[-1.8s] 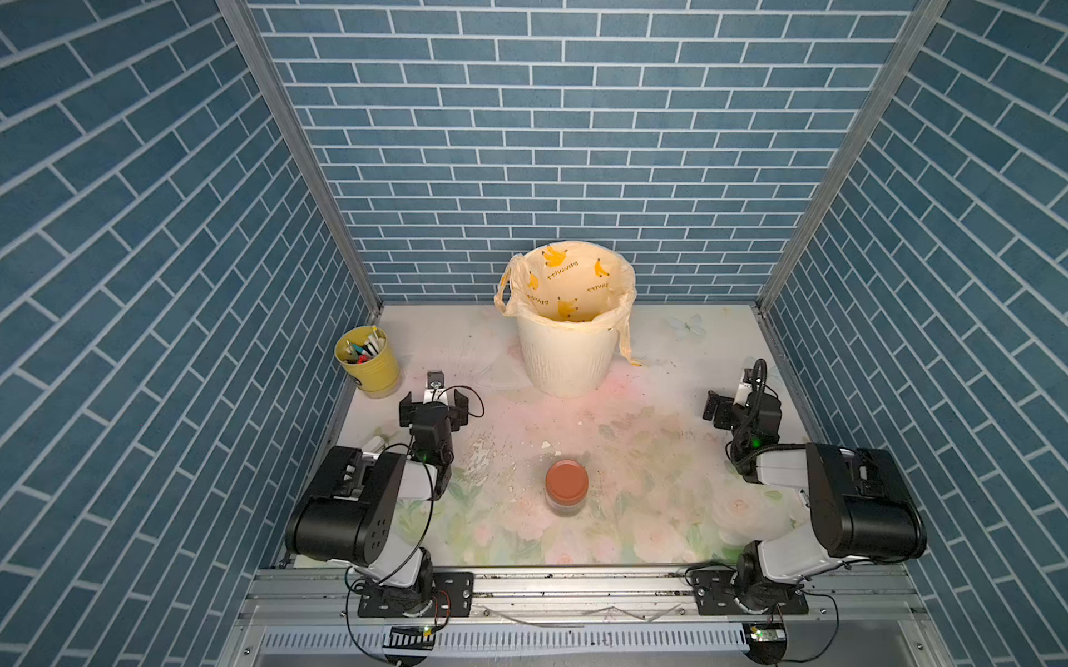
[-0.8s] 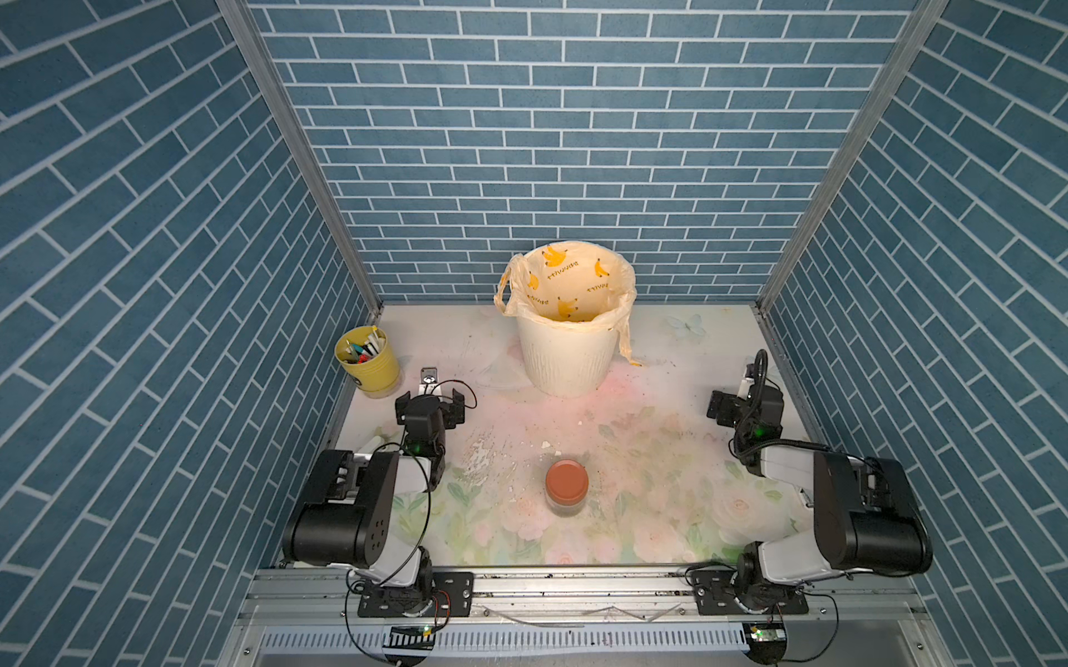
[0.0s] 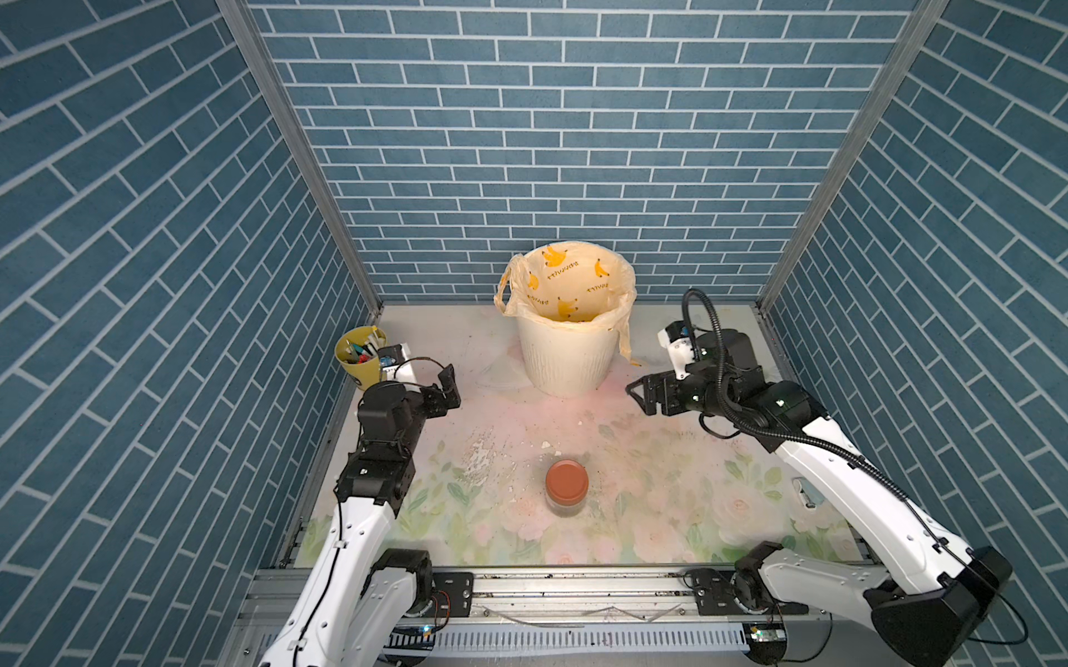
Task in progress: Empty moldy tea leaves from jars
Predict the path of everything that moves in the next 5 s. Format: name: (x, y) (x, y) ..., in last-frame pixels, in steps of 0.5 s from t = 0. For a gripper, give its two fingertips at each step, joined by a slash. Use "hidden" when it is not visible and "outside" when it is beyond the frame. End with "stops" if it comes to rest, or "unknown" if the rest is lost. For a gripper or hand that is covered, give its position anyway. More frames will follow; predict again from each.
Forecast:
robot's right gripper: (630, 387)/(665, 380) (568, 436)/(602, 414) (546, 472)/(576, 444) (552, 486)/(582, 458) (548, 494)/(578, 465) (559, 484)/(590, 454) (554, 492)/(583, 461) (544, 499)/(573, 466) stops

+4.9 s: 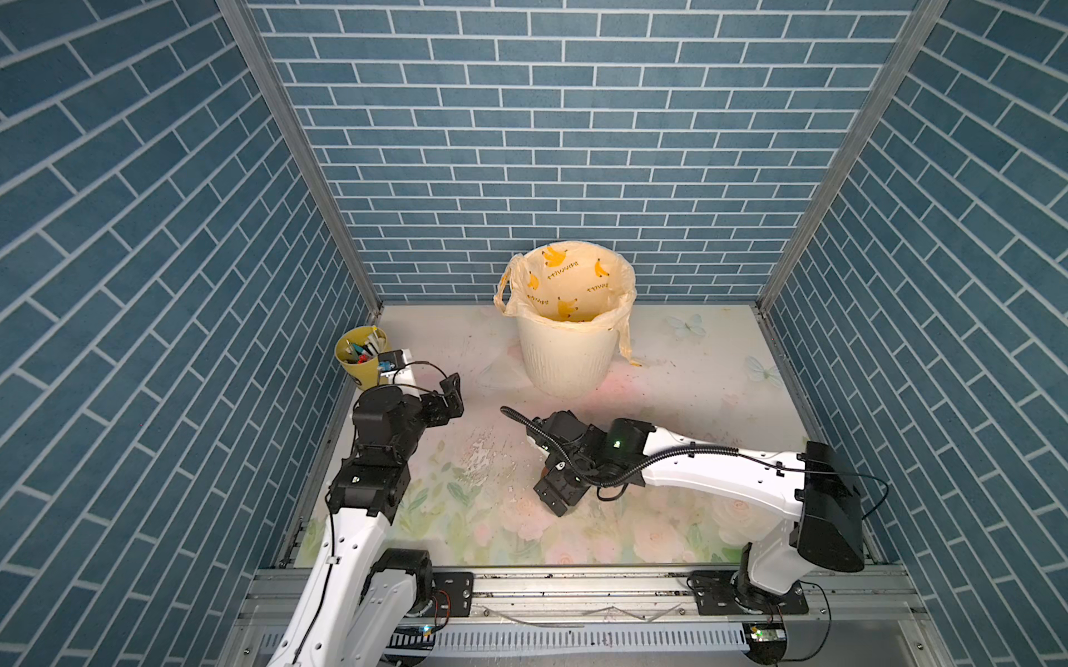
glass jar with tea leaves: (561, 489) (561, 489) (561, 489) (566, 474) (579, 421) (578, 386) (567, 386) (557, 385) stops
red-brown jar lid: (561, 482) (561, 482) (561, 482) (567, 466) (585, 409) (587, 370) (575, 369) (566, 368) stops
robot's left gripper: (413, 384)/(458, 377) (413, 384)/(458, 377) (413, 385)/(458, 377) (427, 381)/(470, 378) (475, 349)/(510, 368) (512, 370)/(540, 411) (532, 367)/(553, 413) (544, 368)/(562, 414) stops
robot's right gripper: (542, 497)/(574, 462) (544, 499)/(575, 465) (548, 495)/(574, 466) (552, 489)/(579, 461) (575, 413)/(605, 395) (578, 385)/(604, 366) (566, 380)/(588, 361) (556, 377)/(576, 359) stops

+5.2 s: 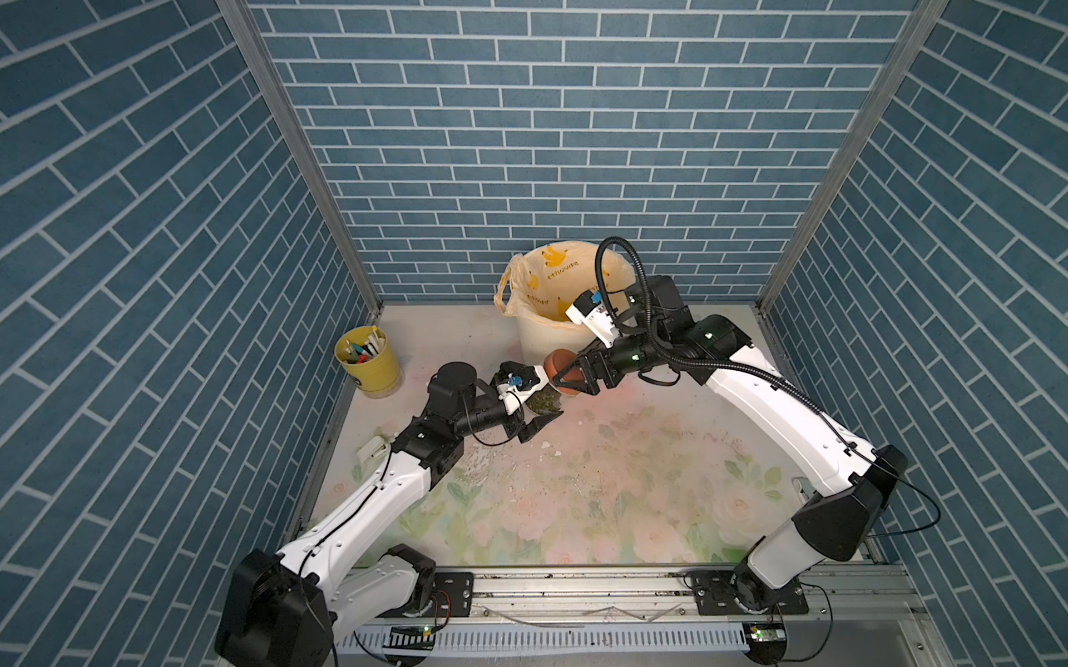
red-brown jar lid: (562, 372) (567, 377) (574, 392) (575, 394) (570, 386) (566, 385) (566, 385) (566, 384) (566, 384) (566, 386) (571, 395)
robot's left gripper: (543, 371)/(562, 412) (544, 375)/(562, 416) (552, 391)/(562, 434) (554, 388)/(562, 432) (544, 383)/(557, 425) (540, 380)/(555, 422) (538, 382)/(553, 423) (537, 380)/(552, 421) (537, 379)/(553, 421) (537, 380)/(552, 422) (545, 395)/(555, 438)
robot's right gripper: (555, 381)/(574, 363) (558, 386)/(577, 369) (569, 410)/(583, 381) (572, 412)/(582, 377) (567, 405)/(581, 370) (557, 392)/(577, 369) (555, 398)/(578, 378) (564, 390)/(588, 373) (556, 392)/(578, 377) (558, 393)/(575, 379) (574, 420)/(576, 383)

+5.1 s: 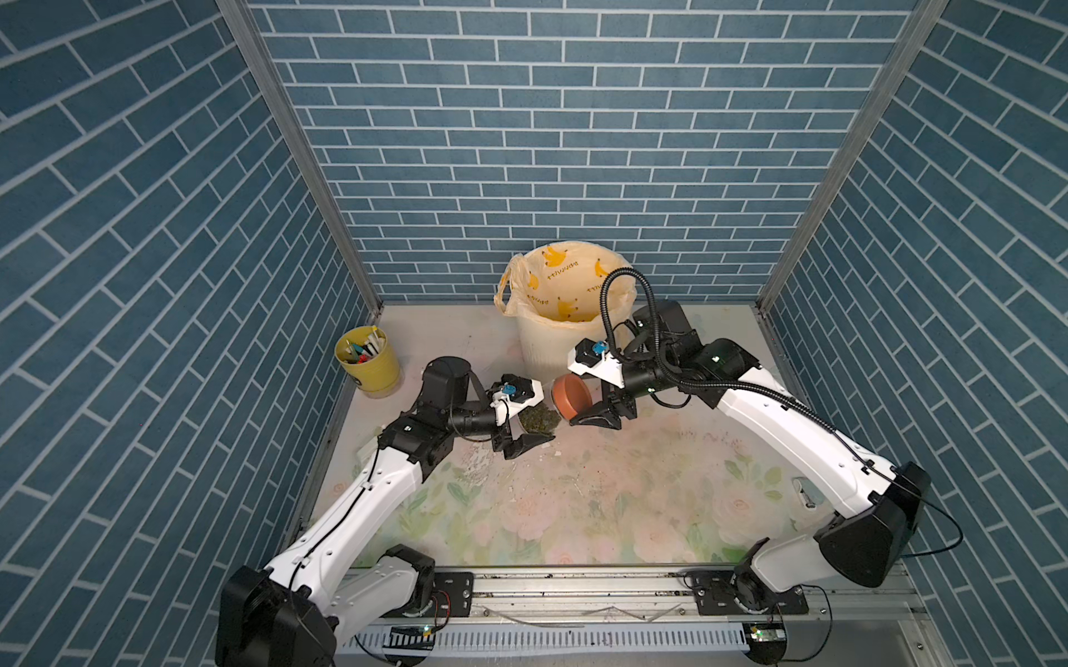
red-brown jar lid: (572, 397) (571, 394) (577, 399) (571, 394) (566, 387) (563, 386) (562, 385) (563, 391) (573, 406) (581, 396) (607, 378)
robot's right gripper: (573, 418)/(573, 379) (572, 415)/(572, 376) (582, 421)/(579, 377) (581, 419)/(579, 370) (564, 383)/(575, 353) (558, 397)/(574, 383) (554, 392)/(570, 379) (552, 397)/(567, 381) (573, 423)/(574, 385) (581, 416)/(579, 375) (602, 394)/(609, 354)

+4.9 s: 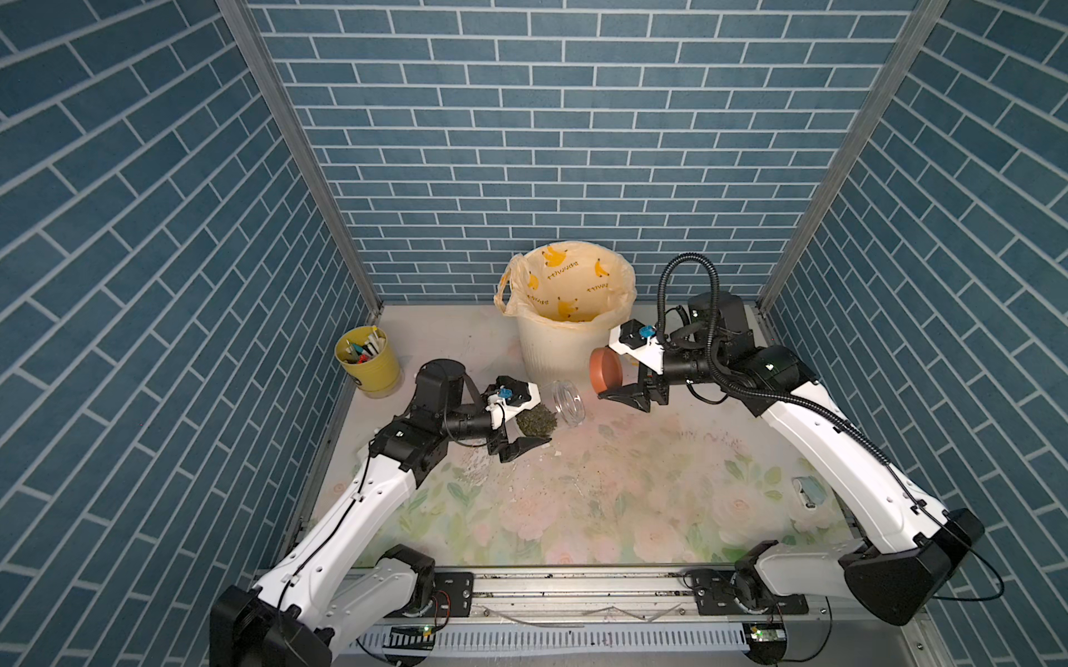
glass jar with tea leaves: (551, 414) (540, 391) (531, 366) (529, 341) (530, 319) (533, 283) (540, 270) stops
red-brown jar lid: (606, 372) (614, 418) (620, 451) stops
robot's left gripper: (539, 394)/(550, 438) (529, 377)/(546, 421) (512, 354)/(538, 393) (507, 324)/(536, 362) (509, 310)/(537, 346) (513, 270)/(540, 304) (523, 264)/(548, 288) (529, 275)/(552, 291) stops
robot's right gripper: (601, 392)/(607, 351) (606, 444)/(623, 414) (608, 459)/(633, 437) (600, 458)/(628, 441) (596, 458)/(630, 438) (604, 417)/(640, 399) (617, 314)/(654, 281) (594, 311)/(604, 260) (569, 320)/(566, 271) (562, 316)/(557, 270) (565, 297)/(561, 253)

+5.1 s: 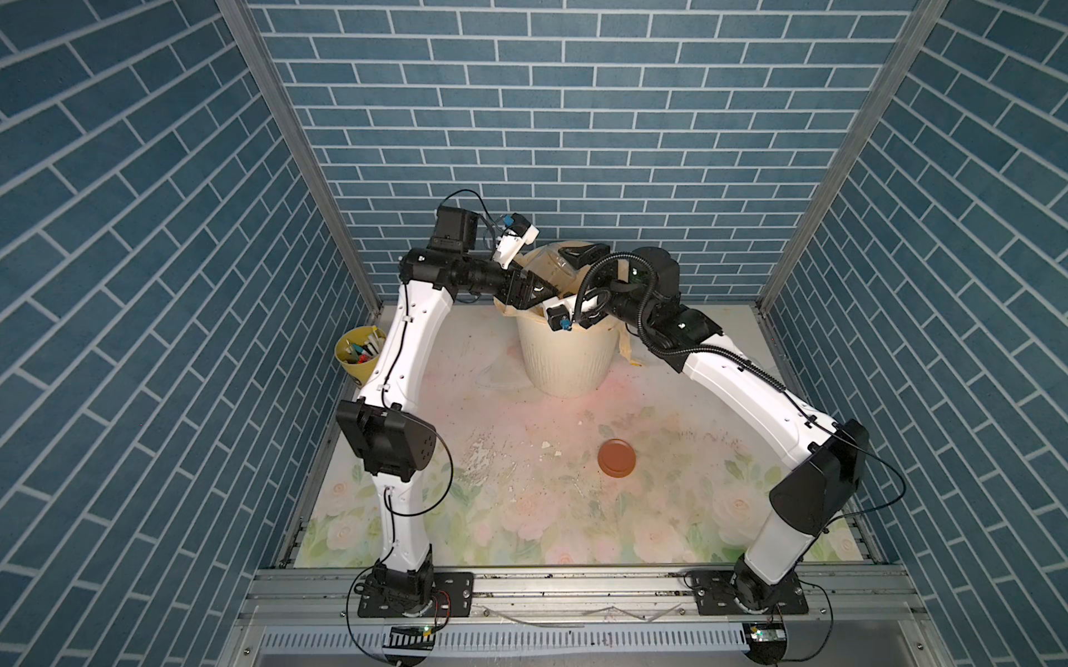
robot's left gripper: (535, 278)/(556, 292) (535, 278)/(556, 292) (536, 278)/(556, 291) (532, 276)/(553, 288) (536, 280)/(556, 291) (537, 279)/(556, 290) (536, 278)/(555, 291) (534, 275)/(554, 290) (532, 283)/(552, 296) (525, 251)/(549, 276) (512, 242)/(542, 270)
robot's right gripper: (566, 294)/(562, 251) (561, 293)/(556, 252) (553, 288)/(548, 249) (545, 288)/(539, 252) (540, 288)/(532, 255) (542, 285)/(535, 256) (541, 284)/(533, 256) (541, 281)/(533, 253) (543, 288)/(535, 261) (555, 289)/(549, 260) (557, 294)/(554, 260)

